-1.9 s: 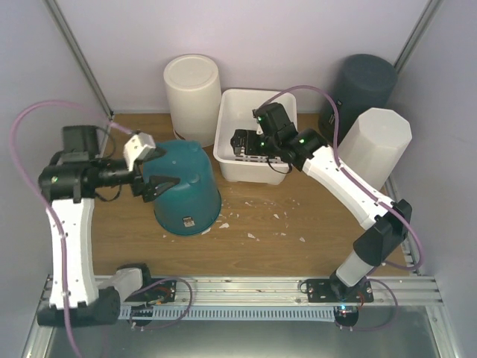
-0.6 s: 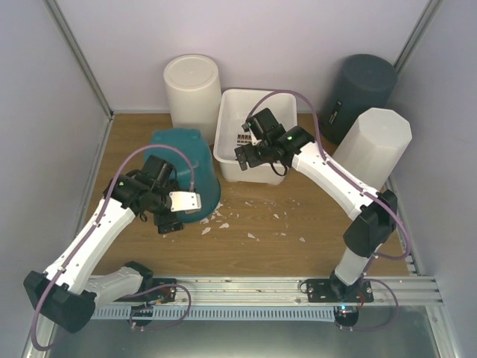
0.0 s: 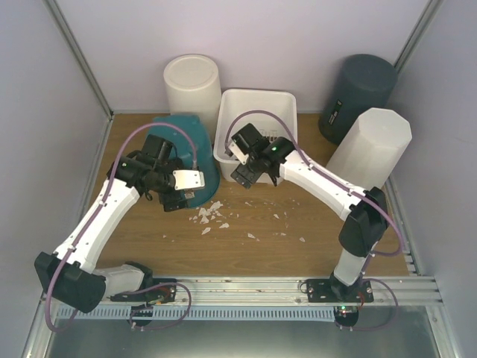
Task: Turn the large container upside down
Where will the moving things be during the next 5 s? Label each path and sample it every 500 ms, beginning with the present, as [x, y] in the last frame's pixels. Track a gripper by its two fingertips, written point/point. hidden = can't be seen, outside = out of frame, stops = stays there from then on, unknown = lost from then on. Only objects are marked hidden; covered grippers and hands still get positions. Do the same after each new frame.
white slotted plastic tub: [255, 136] [256, 136] [272, 124] [276, 114] [269, 101] [265, 95] [276, 103] [262, 105] [268, 115] [266, 131] [264, 141]
robot's left gripper: [184, 174]/[188, 204] [188, 166]/[193, 197] [185, 166]/[191, 199] [184, 150]/[194, 184] [179, 122]/[199, 154] [174, 111]/[198, 142] [178, 105]/[202, 134] [183, 100]/[207, 127] [187, 100]/[210, 126] [185, 99]/[209, 125] [170, 102]/[195, 126]
robot's right gripper: [240, 177]/[258, 154] [253, 171]/[258, 155] [256, 166]/[257, 163] [256, 159]/[257, 157] [251, 114]/[254, 113] [246, 106]/[248, 106] [260, 104]/[261, 105] [261, 112]/[262, 113] [269, 124]/[269, 126] [267, 148]/[267, 154] [267, 167]/[265, 178]

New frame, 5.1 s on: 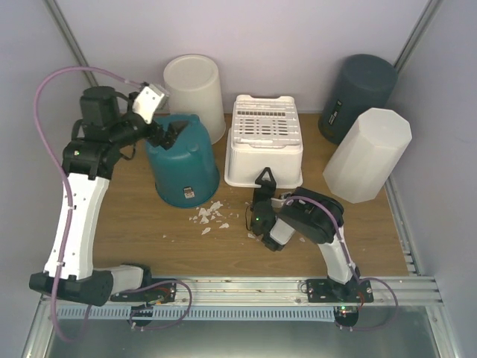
white slotted plastic tub: [264, 142] [268, 150] [268, 150] [265, 151] [265, 151] [270, 151] [280, 151] [283, 150] [288, 150] stops
teal bucket: [182, 160] [182, 160] [182, 160] [182, 160] [182, 160] [196, 156] [208, 156] [211, 156] [216, 157] stops
white round bin: [195, 100] [195, 100] [195, 100] [195, 100] [195, 100] [195, 100] [195, 100] [195, 100] [195, 100] [195, 100] [210, 99]
robot's left gripper: [161, 100]/[187, 123] [90, 111]/[122, 117] [84, 124]/[113, 124] [90, 131]/[116, 129] [114, 164]/[135, 155] [143, 155]/[163, 148] [157, 146]/[177, 141] [171, 142]/[190, 139] [129, 127]/[151, 121] [141, 113]/[164, 108] [155, 102]/[177, 99]
robot's right gripper: [268, 168]/[265, 180] [275, 180]/[272, 194] [277, 178]/[275, 193] [270, 186]/[274, 208] [259, 172]/[281, 187] [295, 168]/[322, 181] [317, 178]/[347, 191] [318, 181]/[348, 194] [317, 179]/[348, 191] [317, 177]/[348, 188] [324, 177]/[355, 189]

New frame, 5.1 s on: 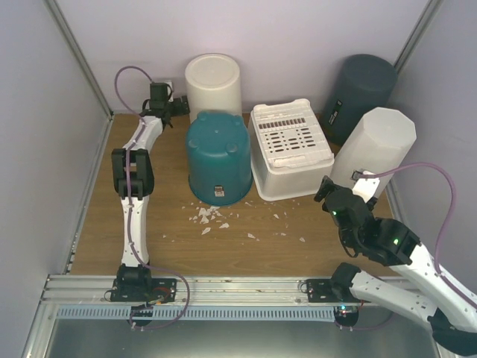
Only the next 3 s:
white slotted plastic tub: [290, 150] [294, 152] [299, 154] [299, 149] [297, 140] stops
teal bucket: [218, 158] [218, 158] [218, 158] [218, 158] [218, 158] [225, 159] [230, 160]
white round bin: [214, 99] [226, 99] [234, 99] stops
dark grey round bin: [358, 99] [359, 99] [360, 99] [363, 99] [367, 98] stops
robot's left gripper: [165, 105]/[187, 102] [176, 105]/[198, 103] [188, 104]/[210, 104] [156, 126]/[178, 122] [167, 137]/[188, 139] [185, 145]/[205, 147] [157, 132]/[180, 133]
robot's right gripper: [325, 178]/[357, 189] [321, 179]/[354, 189] [289, 189]/[319, 188] [287, 184]/[315, 181] [290, 172]/[317, 170] [300, 157]/[331, 160] [307, 160]/[338, 162]

